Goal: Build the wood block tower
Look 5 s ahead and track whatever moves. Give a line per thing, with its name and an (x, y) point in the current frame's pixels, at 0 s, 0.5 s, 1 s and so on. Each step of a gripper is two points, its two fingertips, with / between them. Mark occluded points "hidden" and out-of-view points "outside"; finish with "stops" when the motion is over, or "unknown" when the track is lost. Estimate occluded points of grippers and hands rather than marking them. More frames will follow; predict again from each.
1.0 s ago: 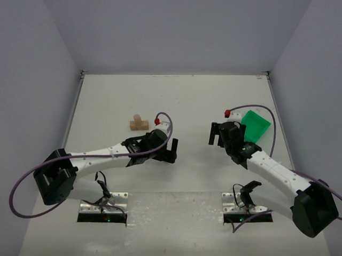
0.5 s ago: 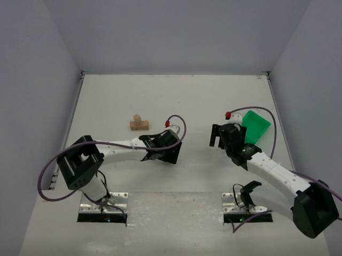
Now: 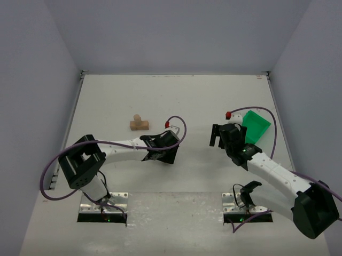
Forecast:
robot's left gripper: (164, 156)/(172, 160) (165, 158)/(170, 160) (167, 156)/(170, 158) (192, 96)/(195, 100) (156, 100)/(157, 104) (136, 111)/(136, 115) (138, 115)/(138, 119) stops
robot's right gripper: (213, 137)/(232, 140) (214, 138)/(232, 140) (214, 138)/(232, 140) (217, 136)/(235, 140) (221, 138)/(239, 141) (224, 136)/(243, 139) stops

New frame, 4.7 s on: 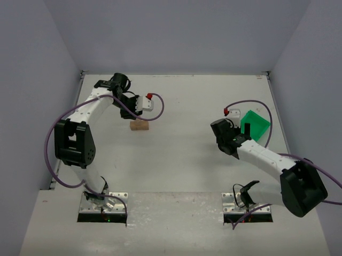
robot's left gripper: (137, 114)/(137, 118) (137, 114)/(137, 118) (137, 114)/(137, 118) (137, 114)/(137, 118) (137, 113)/(137, 117) (137, 113)/(137, 116) (137, 113)/(137, 117) (137, 112)/(137, 118) (138, 110)/(137, 118) (138, 102)/(138, 120) (123, 53)/(141, 67)
robot's right gripper: (226, 136)/(245, 138) (226, 136)/(245, 138) (226, 136)/(244, 138) (225, 136)/(244, 138) (224, 136)/(243, 138) (224, 136)/(243, 138) (224, 136)/(243, 138) (224, 136)/(243, 138) (224, 136)/(243, 138) (224, 135)/(243, 138) (219, 132)/(238, 135)

